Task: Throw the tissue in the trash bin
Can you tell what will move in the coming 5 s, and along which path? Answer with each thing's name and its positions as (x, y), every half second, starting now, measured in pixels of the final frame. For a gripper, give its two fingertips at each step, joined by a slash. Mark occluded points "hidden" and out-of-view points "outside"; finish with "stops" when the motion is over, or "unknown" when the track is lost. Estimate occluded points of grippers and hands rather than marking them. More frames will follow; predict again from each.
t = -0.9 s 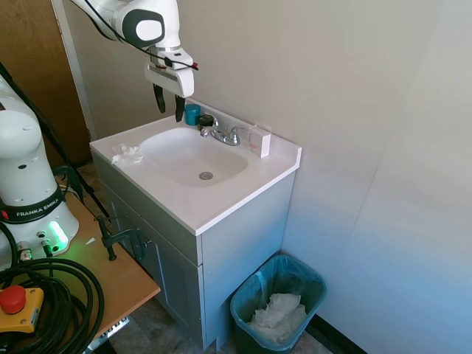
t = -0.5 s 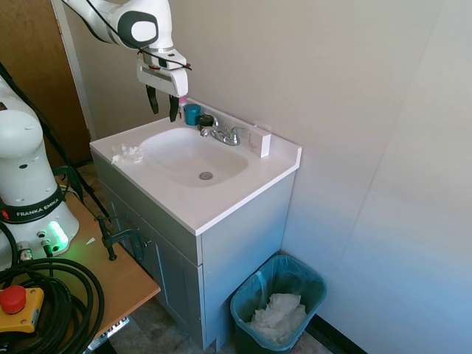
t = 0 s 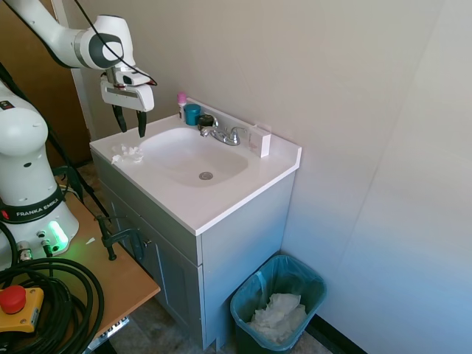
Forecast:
crumpled white tissue: (127, 154) (127, 154) (127, 154) (128, 155) (129, 154) (141, 129) (198, 98) (261, 135) (276, 188) (279, 198) (279, 198)
robot gripper: (125, 132)/(142, 137) (121, 144)/(137, 150) (121, 150)/(135, 156) (124, 152)/(133, 156) (129, 152)/(132, 154) (144, 127)/(145, 128) (203, 94)/(205, 96) (267, 132)/(268, 134) (283, 186)/(285, 188) (287, 195)/(289, 198) (286, 195)/(288, 200)

